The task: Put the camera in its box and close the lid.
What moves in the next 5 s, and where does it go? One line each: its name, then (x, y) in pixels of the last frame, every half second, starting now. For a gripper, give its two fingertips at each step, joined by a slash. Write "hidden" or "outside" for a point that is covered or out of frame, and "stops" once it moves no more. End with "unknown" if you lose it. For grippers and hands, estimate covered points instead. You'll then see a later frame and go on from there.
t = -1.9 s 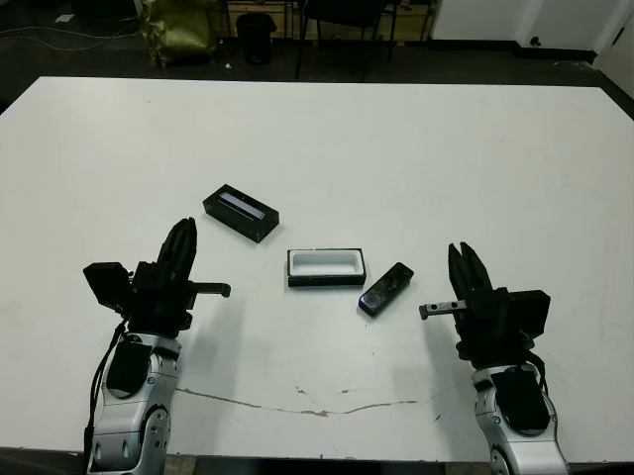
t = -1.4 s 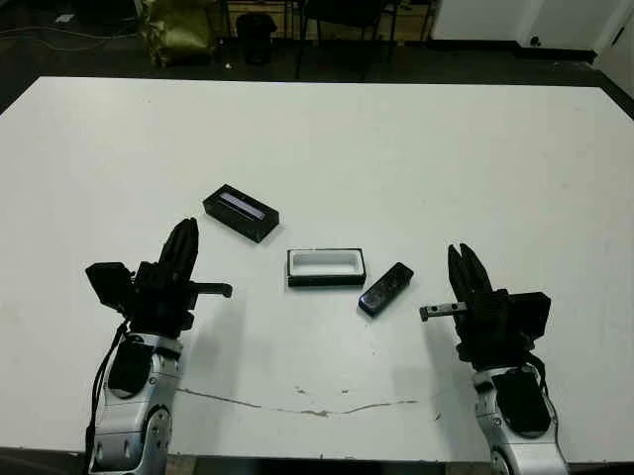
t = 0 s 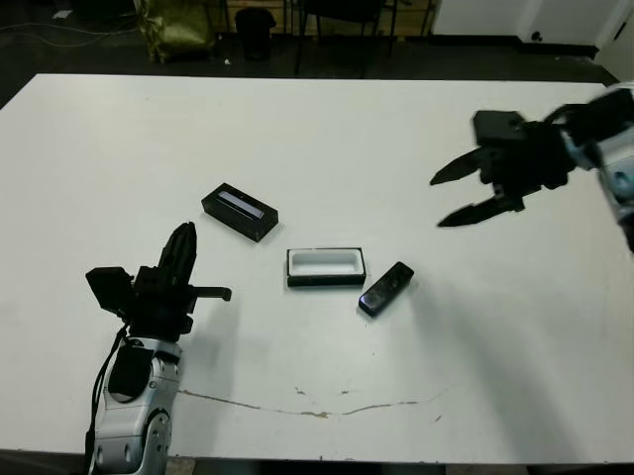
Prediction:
small black camera: (386, 289) (386, 289) (386, 289) (386, 289) (386, 289) (386, 289) (386, 289) (386, 289) (386, 289) (377, 290) (371, 293)
right gripper: (437, 226)/(429, 184) (429, 264)/(400, 200) (425, 272)/(392, 216) (408, 270)/(394, 250) (409, 280)/(394, 260) (425, 296)/(389, 250) (430, 302)/(383, 246) (425, 306)/(377, 252) (413, 301)/(377, 251) (396, 289)/(380, 257) (393, 281)/(389, 269)

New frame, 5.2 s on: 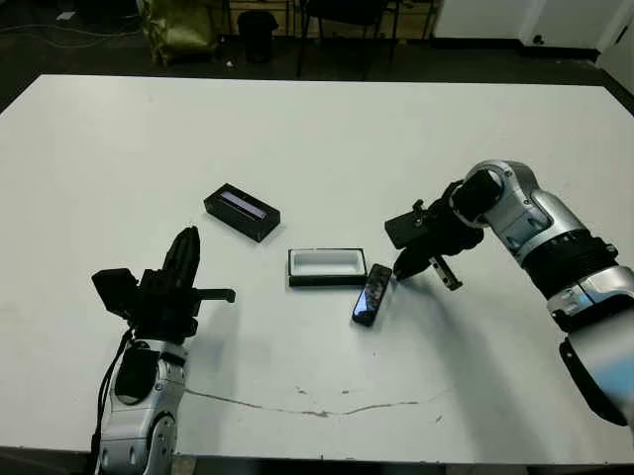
small black camera: (371, 295) (371, 295) (371, 295) (371, 295) (371, 295) (371, 295) (371, 295) (371, 299) (373, 307) (377, 312) (382, 318)
right gripper: (397, 281)/(393, 273) (392, 260)/(388, 252) (386, 238)/(383, 230) (379, 220)/(377, 212) (374, 219)/(373, 210) (369, 235)/(368, 226) (362, 250)/(360, 241) (362, 262)/(359, 253) (368, 275)/(365, 266) (377, 284)/(375, 275) (390, 296)/(387, 287)

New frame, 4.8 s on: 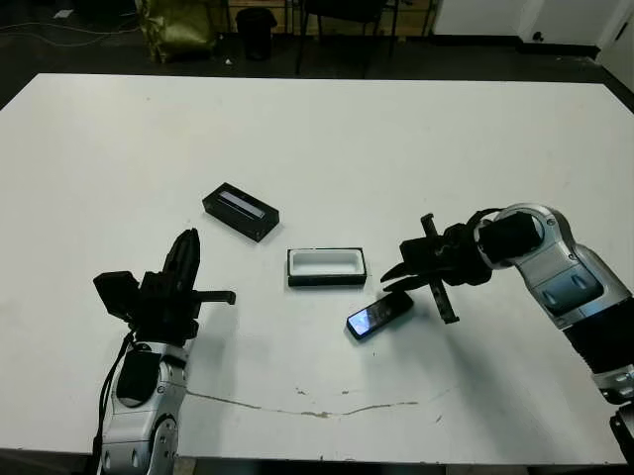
small black camera: (379, 315) (385, 323) (386, 330) stops
right gripper: (382, 290)/(380, 281) (401, 305)/(397, 296) (409, 316)/(405, 307) (413, 303)/(409, 294) (428, 224)/(428, 213) (436, 171)/(438, 159) (428, 287)/(425, 237) (426, 318)/(422, 240) (418, 328)/(412, 252) (411, 337)/(402, 262) (408, 348)/(397, 270)

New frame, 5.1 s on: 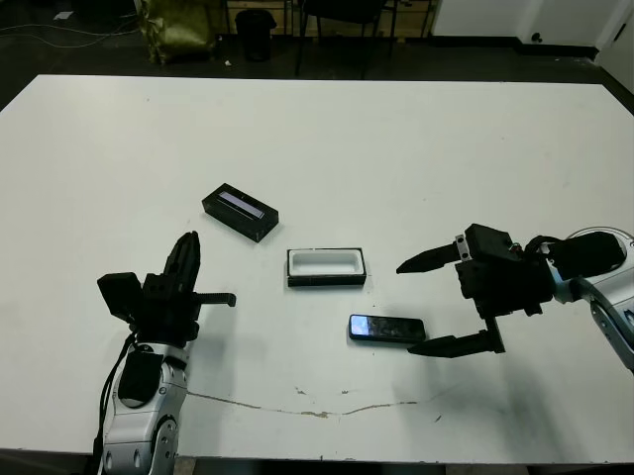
small black camera: (386, 330) (386, 330) (386, 330) (386, 328) (383, 321) (388, 316) (386, 296) (375, 260) (361, 238) (346, 226) (342, 235)
right gripper: (407, 350)/(396, 272) (404, 358)/(391, 280) (401, 362)/(393, 291) (399, 360)/(395, 301) (399, 333)/(397, 309) (402, 327)/(400, 303) (400, 304)/(398, 283) (391, 268)/(388, 250) (377, 244)/(374, 225) (362, 232)/(358, 210) (357, 240)/(353, 219)

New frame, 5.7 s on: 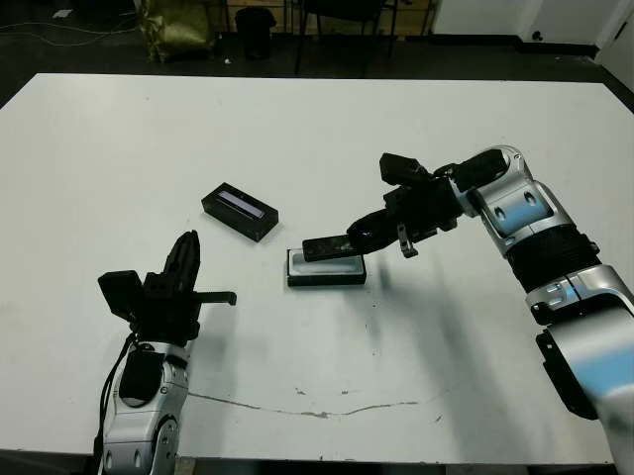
small black camera: (337, 247) (333, 253) (331, 255) (328, 257) (327, 260) stops
right gripper: (352, 250)/(347, 232) (348, 256)/(343, 237) (345, 257)/(341, 239) (343, 259)/(339, 242) (342, 261)/(337, 245) (339, 263)/(335, 246) (336, 265)/(332, 248) (328, 287)/(321, 263) (327, 278)/(320, 238) (335, 226)/(336, 166) (365, 186)/(383, 125)

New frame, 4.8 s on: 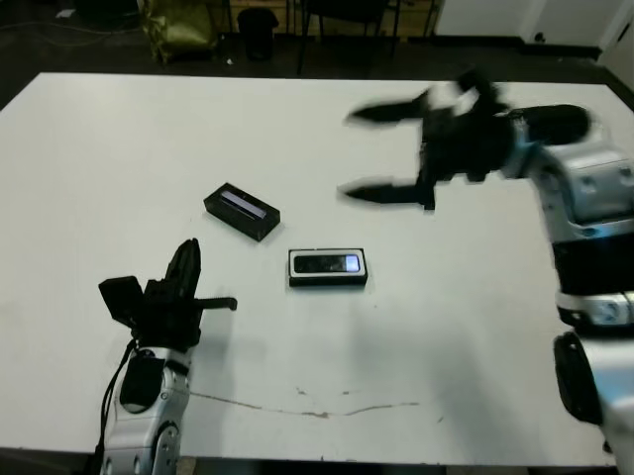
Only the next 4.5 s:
left gripper: (188, 239)/(196, 238) (173, 212)/(181, 211) (189, 97)/(198, 101) (232, 64)/(238, 72) (244, 93)/(247, 102) (238, 141)/(241, 150) (237, 167)/(239, 178) (236, 185)/(238, 194) (236, 194)/(238, 203) (236, 197)/(237, 206)
right gripper: (340, 192)/(346, 118) (415, 174)/(458, 139) (405, 233)/(414, 224) (397, 240)/(406, 232) (398, 252)/(408, 245) (405, 263)/(414, 257) (409, 269)/(419, 263) (413, 270)/(422, 265) stops

